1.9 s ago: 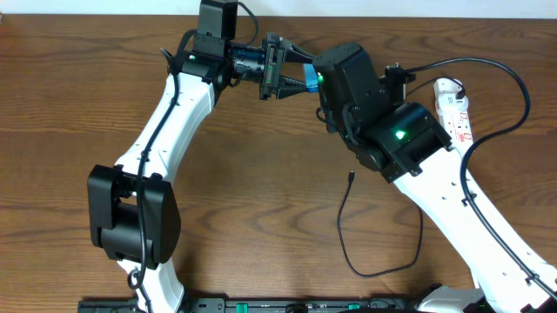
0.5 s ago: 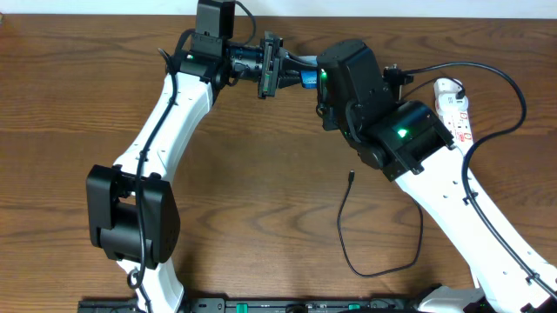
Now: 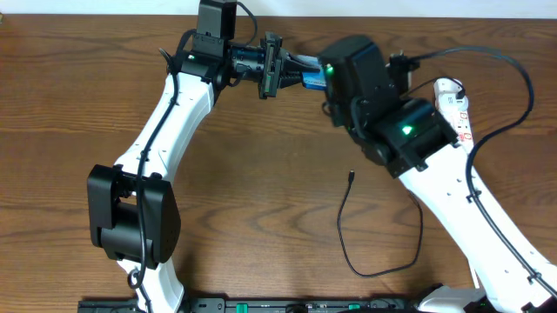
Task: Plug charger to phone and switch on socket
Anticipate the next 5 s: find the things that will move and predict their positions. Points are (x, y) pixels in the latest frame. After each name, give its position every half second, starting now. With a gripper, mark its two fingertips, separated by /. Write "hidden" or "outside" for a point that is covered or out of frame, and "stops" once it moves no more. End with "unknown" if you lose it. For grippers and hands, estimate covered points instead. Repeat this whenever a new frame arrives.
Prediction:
blue Galaxy smartphone: (326, 77) (292, 63) (276, 71) (259, 78) (246, 84) stops
robot's left gripper: (318, 71)/(318, 69) (290, 62)/(291, 61) (256, 81)/(257, 80) (247, 84)/(248, 83) (247, 84)/(248, 83) (247, 84)/(248, 83) (247, 84)/(248, 83) (247, 84)/(248, 83) (247, 84)/(248, 83) (247, 84)/(248, 83) (251, 82)/(252, 81)
robot's right gripper: (331, 48)/(339, 90) (386, 57)/(425, 92) (363, 134)/(402, 153) (347, 175)/(370, 184) (346, 181)/(362, 187) (350, 178)/(361, 183) (352, 177)/(361, 181) (350, 179)/(360, 183) (352, 179)/(359, 183) (353, 180)/(359, 183) (356, 180)/(356, 180)

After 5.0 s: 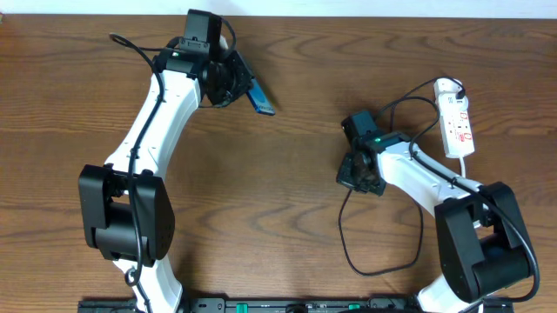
blue Galaxy smartphone: (249, 83) (300, 53) (315, 61) (310, 34) (308, 24) (307, 18) (307, 21) (308, 24) (308, 26) (308, 27) (312, 30)
black charging cable: (393, 190) (382, 171) (372, 165) (360, 156) (356, 151) (353, 146) (351, 144) stops
robot's left gripper: (251, 82)/(252, 81) (298, 54)/(299, 54) (312, 62)/(312, 62) (306, 33)/(306, 32) (302, 19)/(302, 18) (302, 17)/(303, 16) (303, 22)/(303, 21) (303, 22)/(303, 22) (303, 25)/(303, 25) (303, 26)/(303, 26) (308, 29)/(308, 29)
robot's right gripper: (356, 180)/(356, 180) (336, 144)/(336, 144) (315, 137)/(315, 137) (306, 120)/(306, 120) (312, 107)/(312, 107) (310, 106)/(310, 106) (306, 103)/(306, 103) (298, 104)/(298, 104) stops

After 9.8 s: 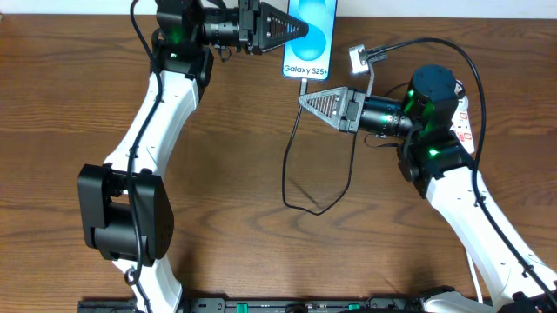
blue Galaxy smartphone: (310, 30) (310, 28) (310, 27) (310, 27) (312, 33) (299, 42) (292, 41) (292, 81) (302, 111) (306, 123) (301, 127)
black charging cable: (348, 142) (349, 141) (350, 141) (350, 141) (349, 142) (347, 145) (348, 143) (351, 162) (356, 179) (358, 187) (357, 188)
robot's left gripper: (306, 29)/(306, 28) (306, 28)/(306, 28) (306, 28)/(306, 28) (306, 28)/(306, 27) (307, 32)/(307, 32) (293, 40)/(293, 39) (290, 44)/(291, 43) (287, 86)/(288, 85) (308, 109)/(309, 109) (306, 125)/(307, 125) (296, 129)/(301, 128)
robot's right gripper: (300, 101)/(300, 101) (303, 98)/(303, 98) (306, 96)/(306, 96) (306, 95)/(306, 95) (308, 89)/(311, 89) (308, 107)/(324, 118) (322, 122)/(349, 136) (323, 124)/(351, 139) stops

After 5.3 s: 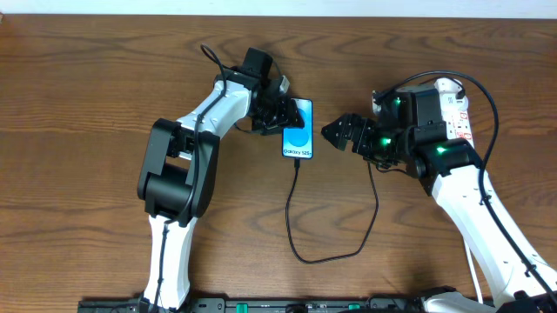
robot's left gripper: (287, 128)/(303, 124) (259, 129)/(286, 125) (207, 63)/(244, 59) (201, 65)/(247, 60) stops
robot's right gripper: (325, 129)/(355, 144) (345, 144)/(380, 163) (412, 125)/(450, 150) (501, 111)/(530, 148) (483, 119)/(507, 151) (481, 107)/(499, 142) (475, 106)/(494, 141) (475, 107)/(493, 141) (469, 109)/(486, 144) (467, 124)/(485, 160) (457, 130)/(490, 166)

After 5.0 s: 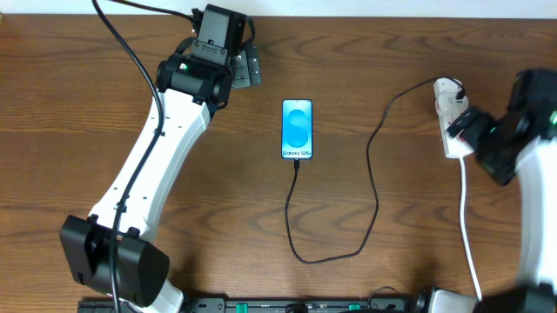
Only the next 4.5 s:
robot's left gripper: (201, 65)/(247, 60) (201, 65)/(246, 60) (201, 65)/(246, 60) (201, 65)/(246, 60) (201, 65)/(246, 60) (201, 65)/(246, 60) (201, 65)/(246, 60) (201, 65)/(246, 60) (201, 65)/(246, 60) (194, 103)/(239, 101)
robot's right gripper: (457, 130)/(490, 166) (431, 174)/(475, 196) (431, 176)/(475, 197) (416, 171)/(465, 177) (397, 175)/(448, 168) (398, 176)/(446, 173) stops

